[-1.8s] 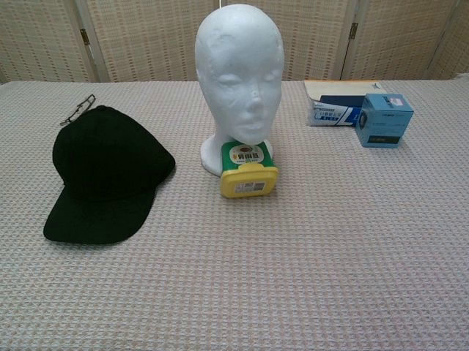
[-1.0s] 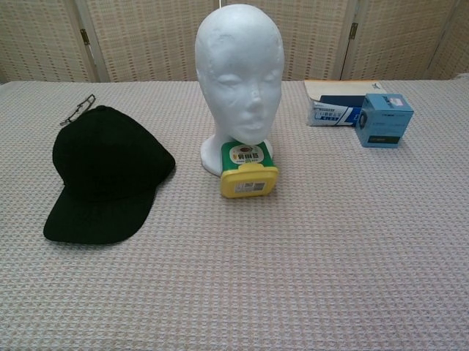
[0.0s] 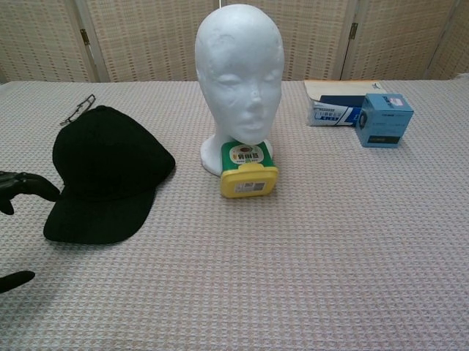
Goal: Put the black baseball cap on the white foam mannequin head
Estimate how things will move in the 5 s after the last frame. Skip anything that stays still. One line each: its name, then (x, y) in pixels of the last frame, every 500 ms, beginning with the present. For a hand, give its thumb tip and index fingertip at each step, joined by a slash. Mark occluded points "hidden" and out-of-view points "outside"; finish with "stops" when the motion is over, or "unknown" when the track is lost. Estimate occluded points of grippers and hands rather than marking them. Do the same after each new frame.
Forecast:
black baseball cap: (108, 175) (108, 175) (108, 175) (108, 175) (108, 175) (111, 173) (114, 171) (114, 171) (107, 161) (95, 142) (84, 117)
five-fingered robot hand: (33, 275)/(58, 197) (58, 260)/(83, 200) (77, 263)/(99, 208) (81, 257)/(101, 204) (85, 250)/(103, 200) (95, 241)/(109, 196) (99, 239)/(111, 196) (100, 235)/(106, 204) (86, 219)/(86, 200) (64, 192)/(61, 179) (31, 148)/(27, 137)

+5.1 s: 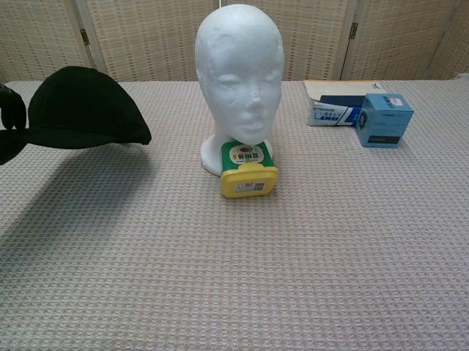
black baseball cap: (82, 112) (56, 61) (42, 16) (77, 0) (114, 0) (165, 0) (199, 0) (215, 0) (229, 14) (238, 32) (239, 43)
five-fingered robot hand: (25, 140)/(20, 128) outside outside outside outside outside outside outside (216, 31)/(225, 11) (217, 55)/(231, 32) (209, 94)/(253, 18)

